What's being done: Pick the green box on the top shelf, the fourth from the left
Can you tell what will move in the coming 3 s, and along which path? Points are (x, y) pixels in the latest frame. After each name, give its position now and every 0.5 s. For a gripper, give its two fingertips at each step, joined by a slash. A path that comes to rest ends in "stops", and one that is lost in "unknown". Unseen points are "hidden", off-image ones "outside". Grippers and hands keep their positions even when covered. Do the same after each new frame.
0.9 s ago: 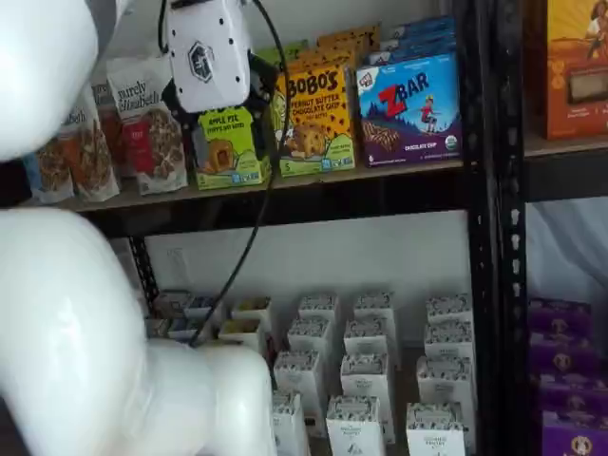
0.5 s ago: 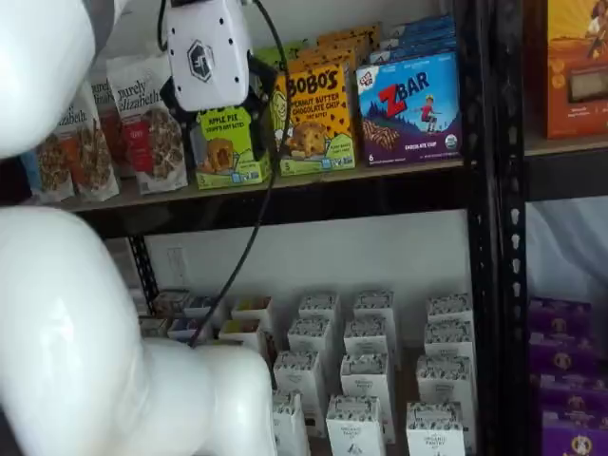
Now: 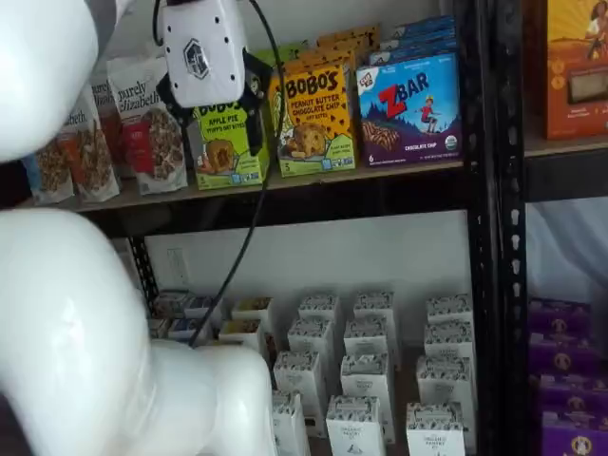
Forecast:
white gripper with black fingers: (191, 162)/(254, 155) (187, 150)/(246, 143) (184, 137)/(241, 130) (184, 119)/(240, 112) (183, 112)/(238, 105) (182, 106)/(237, 99) (181, 100)/(235, 92)

